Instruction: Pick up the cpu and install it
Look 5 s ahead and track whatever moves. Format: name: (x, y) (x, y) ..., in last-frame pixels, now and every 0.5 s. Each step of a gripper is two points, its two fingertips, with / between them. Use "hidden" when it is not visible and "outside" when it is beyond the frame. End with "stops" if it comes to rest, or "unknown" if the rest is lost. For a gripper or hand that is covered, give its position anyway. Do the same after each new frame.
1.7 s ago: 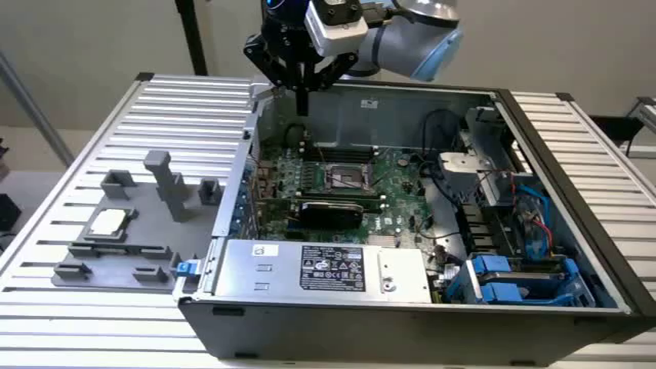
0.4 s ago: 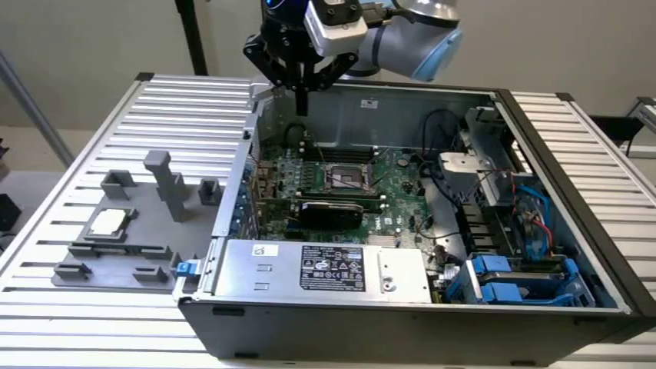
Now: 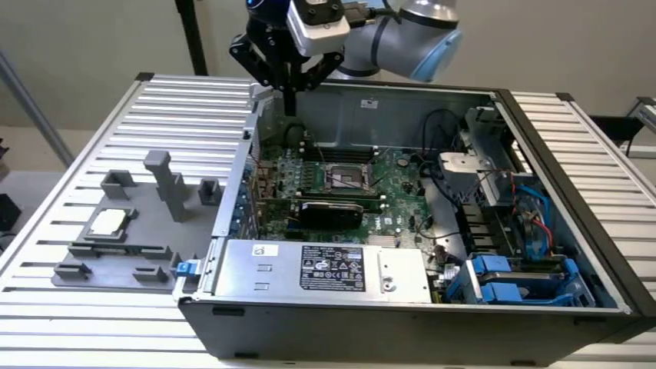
gripper: (291, 115)/(290, 115) (274, 115)/(273, 115) (256, 116)/(255, 115) (238, 115)/(237, 115) (220, 115)/(219, 115) (202, 115)/(201, 115) (184, 116)/(183, 116) (166, 118)/(165, 118) (149, 121)/(147, 120) (131, 124)/(130, 124) (115, 128)/(113, 128)

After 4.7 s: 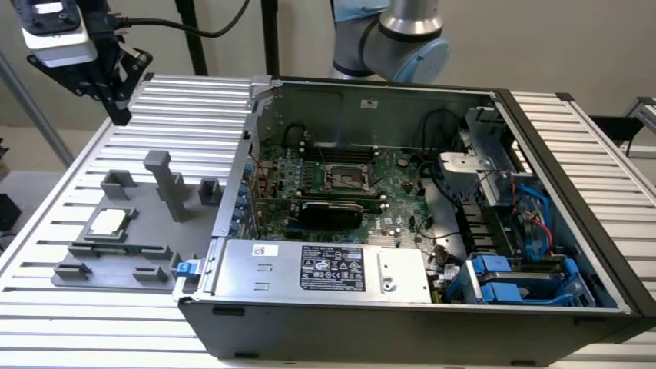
gripper: (124, 126)/(123, 126) (108, 130)/(107, 130) (91, 134)/(90, 134) (76, 138)/(75, 138) (69, 140)/(68, 140) (69, 140)/(68, 140) (69, 140)/(68, 140) (72, 140)/(65, 139) (81, 140)/(55, 138) (87, 140)/(48, 136) (93, 144)/(45, 140)

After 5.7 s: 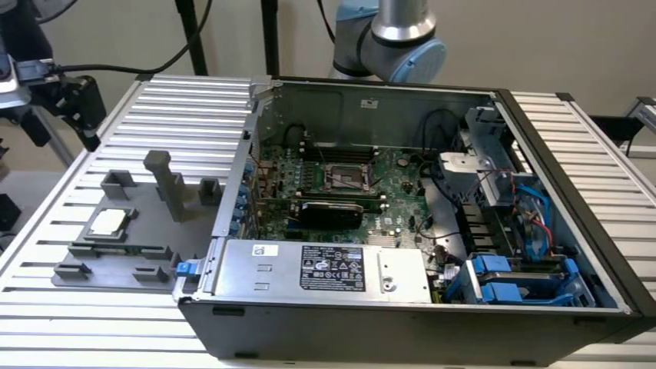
gripper: (95, 151)/(49, 147) (96, 156)/(51, 152) (97, 161)/(52, 157) (98, 166)/(54, 161) (99, 171)/(55, 167) (100, 177)/(57, 173) (102, 184)/(59, 180) (103, 190)/(61, 186) (107, 194)/(65, 191) (110, 199)/(68, 195) (112, 204)/(71, 200)

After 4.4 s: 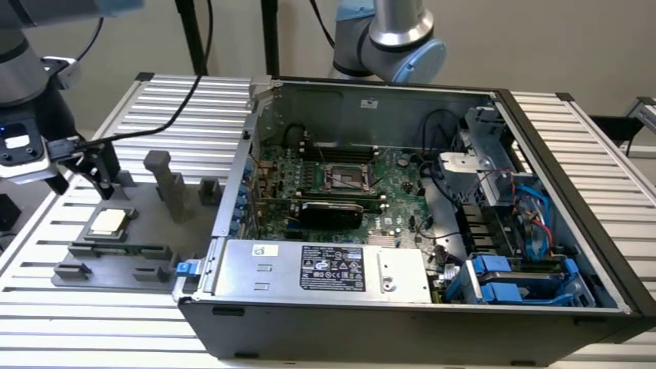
gripper: (109, 198)/(67, 194) (112, 203)/(70, 199) (114, 208)/(73, 204) (117, 212)/(76, 208) (121, 216)/(81, 212) (124, 219)/(84, 216) (126, 223)/(87, 219) stops

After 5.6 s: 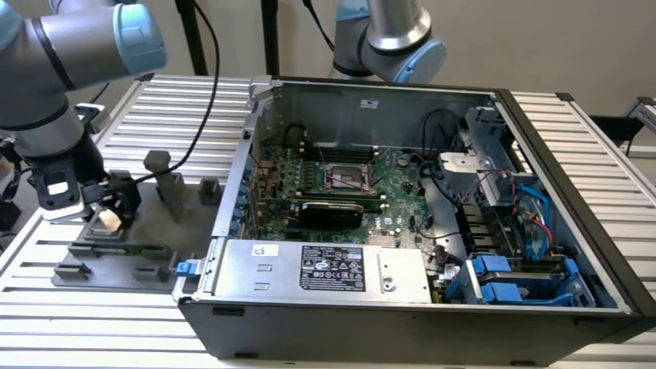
silver square CPU: (108, 221) (108, 221) (108, 221) (108, 221) (107, 219) (103, 213) (97, 205) (90, 197) (82, 187) (74, 176) (66, 165)
gripper: (130, 225)/(92, 221) (127, 225)/(95, 221) (125, 225)/(98, 222) (125, 225)/(98, 222) (124, 223)/(97, 220) (120, 217)/(92, 214) (114, 208)/(86, 205) (108, 199)/(79, 195) (102, 189)/(71, 185) (95, 178)/(63, 174) (88, 167)/(55, 163)

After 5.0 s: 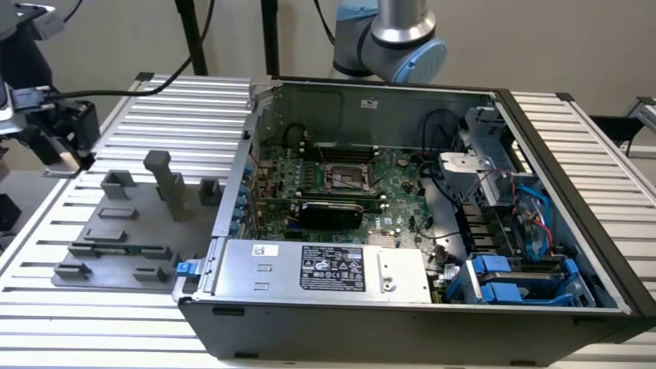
silver square CPU: (66, 165) (60, 153) (62, 139) (70, 124) (82, 111) (98, 103) (116, 99) (133, 95) (154, 93) (178, 93) (200, 93)
gripper: (88, 167)/(55, 163) (84, 154)/(50, 151) (91, 141)/(56, 137) (101, 127)/(64, 123) (113, 114)/(75, 109) (128, 104)/(89, 99) (146, 100)/(106, 95) (165, 99)/(125, 94) (189, 99)/(150, 94) (210, 100)/(171, 95) (231, 99)/(192, 94)

